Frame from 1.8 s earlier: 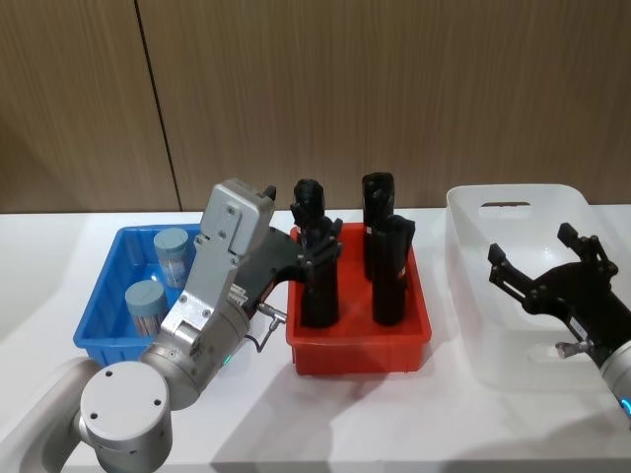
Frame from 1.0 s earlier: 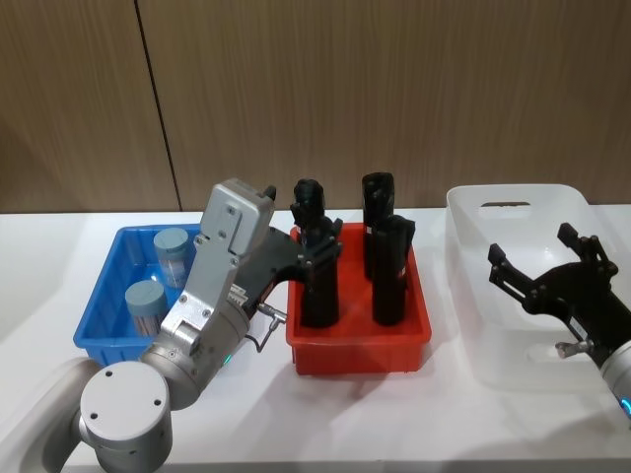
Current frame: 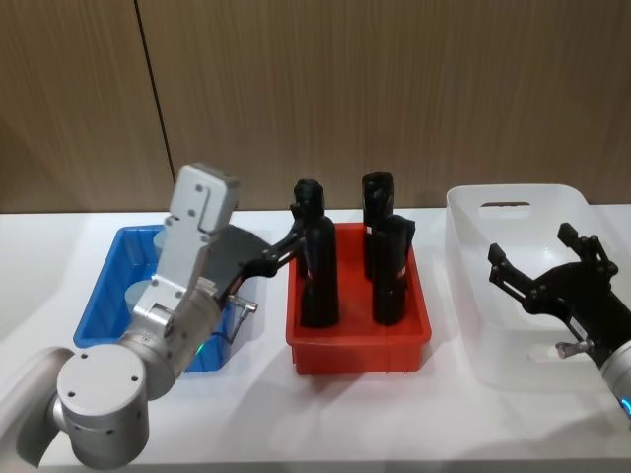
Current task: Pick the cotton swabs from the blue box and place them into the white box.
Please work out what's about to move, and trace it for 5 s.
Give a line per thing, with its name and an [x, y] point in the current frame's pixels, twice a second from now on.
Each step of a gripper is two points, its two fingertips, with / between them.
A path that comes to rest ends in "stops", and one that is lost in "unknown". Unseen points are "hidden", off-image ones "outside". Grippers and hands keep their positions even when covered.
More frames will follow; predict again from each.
robot's left gripper: [232, 200]/[294, 225] [183, 234]/[247, 248] [135, 270]/[200, 274] [92, 296]/[158, 294] [90, 294]/[153, 294] [109, 296]/[168, 298] [108, 299]/[167, 302] [96, 300]/[155, 301] [109, 301]/[166, 302] [116, 299]/[171, 301] [111, 301]/[167, 304]

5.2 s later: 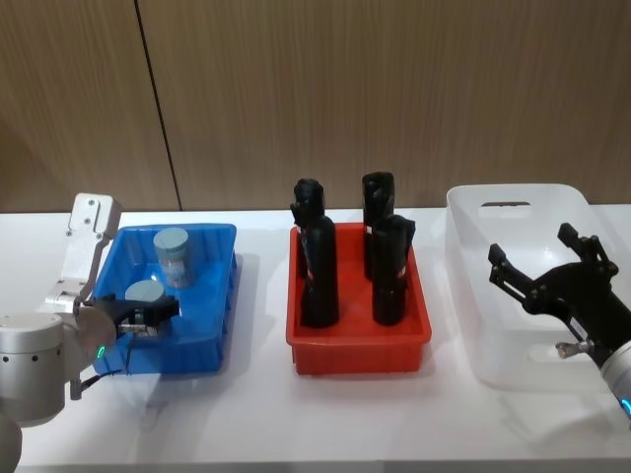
cotton swab jar with blue lid: [149, 309] [148, 308] [150, 300] [163, 268] [192, 241] [230, 232] [275, 239] [320, 256] [350, 271] [362, 276] [373, 282]
robot's left gripper: [111, 301]/[167, 305] [123, 303]/[163, 306] [126, 292]/[162, 295] [138, 256]/[175, 261] [164, 227]/[201, 235] [203, 218]/[238, 229] [252, 221]/[282, 236] [299, 233]/[324, 254] [339, 249]/[357, 274] [355, 254]/[371, 279] [359, 255]/[374, 281]
robot's right gripper: [495, 251]/[562, 231] [495, 251]/[562, 231] [495, 251]/[562, 231] [495, 251]/[562, 231] [495, 251]/[562, 231] [495, 251]/[562, 231] [495, 251]/[562, 231] [495, 251]/[562, 231] [495, 251]/[562, 231] [494, 252]/[561, 232] [480, 255]/[543, 229]

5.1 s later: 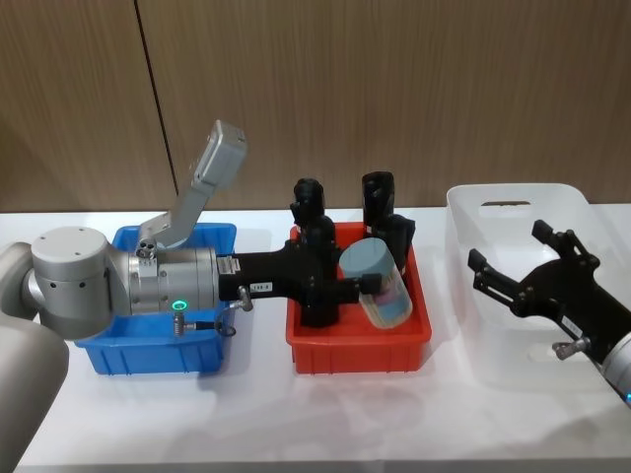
cotton swab jar with blue lid: [376, 283] [376, 284] [377, 284] [377, 284] [377, 284] [377, 284] [377, 284] [376, 283] [377, 280] [390, 277] [427, 268]
robot's right gripper: [475, 257]/[536, 229] [451, 277]/[504, 243] [431, 299]/[475, 260] [403, 309]/[443, 267] [374, 313]/[412, 270] [361, 313]/[398, 270] [359, 315]/[393, 274] [363, 308]/[386, 279] [363, 305]/[387, 276] [374, 304]/[398, 276] [410, 299]/[435, 274]

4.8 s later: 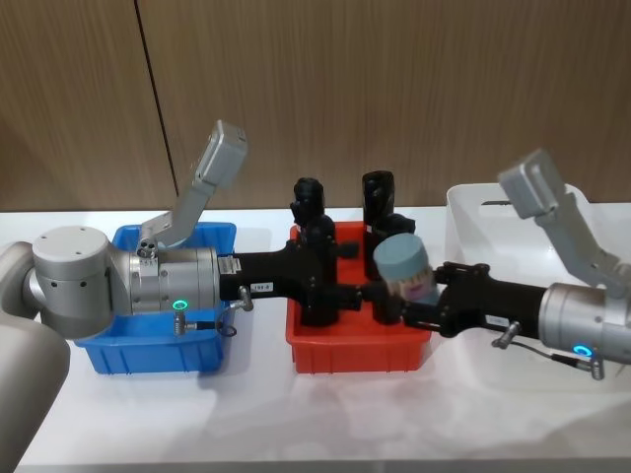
cotton swab jar with blue lid: [407, 276] [456, 256] [489, 240] [512, 237] [495, 283] [490, 293] stops
robot's left gripper: [356, 250]/[379, 289] [356, 250]/[379, 289] [356, 250]/[379, 289] [356, 250]/[379, 289] [356, 250]/[379, 289] [355, 250]/[379, 290] [349, 247]/[380, 288] [338, 239]/[377, 280] [326, 229]/[370, 270] [309, 216]/[360, 255] [290, 204]/[347, 239]
robot's right gripper: [393, 302]/[418, 275] [440, 284]/[467, 260] [484, 252]/[514, 233] [498, 255]/[530, 236] [497, 268]/[543, 242] [497, 270]/[543, 243] [485, 269]/[535, 242] [481, 263]/[538, 237] [491, 253]/[556, 232] [495, 251]/[562, 231] [495, 251]/[562, 231]

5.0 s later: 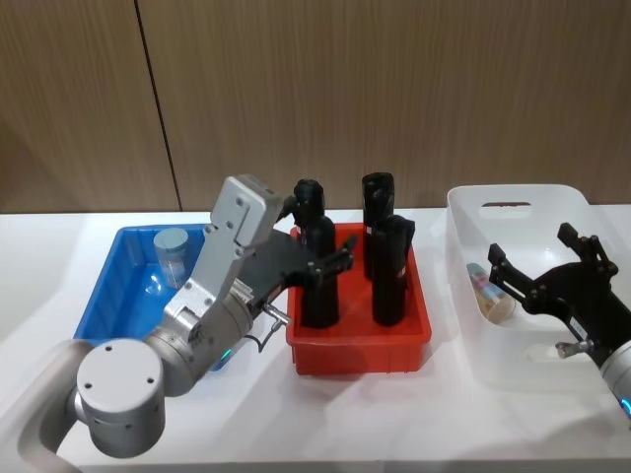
robot's left gripper: [290, 204]/[347, 239] [271, 194]/[333, 226] stops
robot's right gripper: [495, 251]/[562, 231] [495, 251]/[562, 231] [495, 252]/[562, 232] [488, 254]/[553, 232] [462, 263]/[520, 234] [443, 260]/[496, 229] [432, 261]/[479, 229] [417, 266]/[461, 232] [400, 267]/[442, 233] [389, 266]/[429, 232] [388, 258]/[429, 225]

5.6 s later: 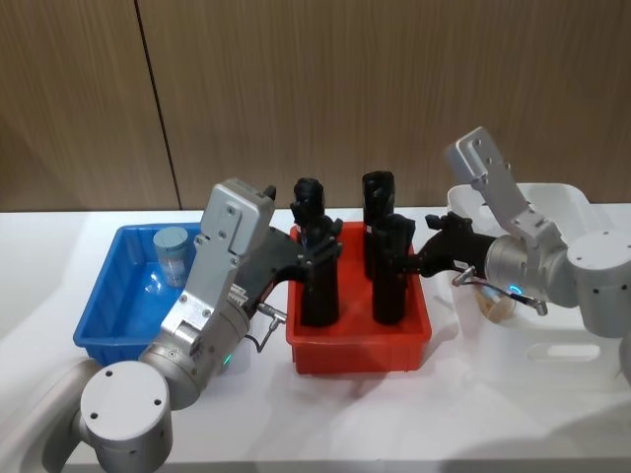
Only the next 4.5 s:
black garbage bag roll: [391, 269] [391, 269] [391, 269] [391, 267] [391, 268] [390, 269] [387, 270] [394, 258] [411, 232] [435, 199]
robot's right gripper: [388, 255]/[429, 222] [384, 257]/[424, 225] [382, 256]/[421, 225] [380, 255]/[420, 224] [377, 255]/[416, 225] [372, 258]/[409, 228] [376, 251]/[397, 234] [382, 240]/[401, 226] [404, 213]/[422, 201] [434, 177]/[454, 166]

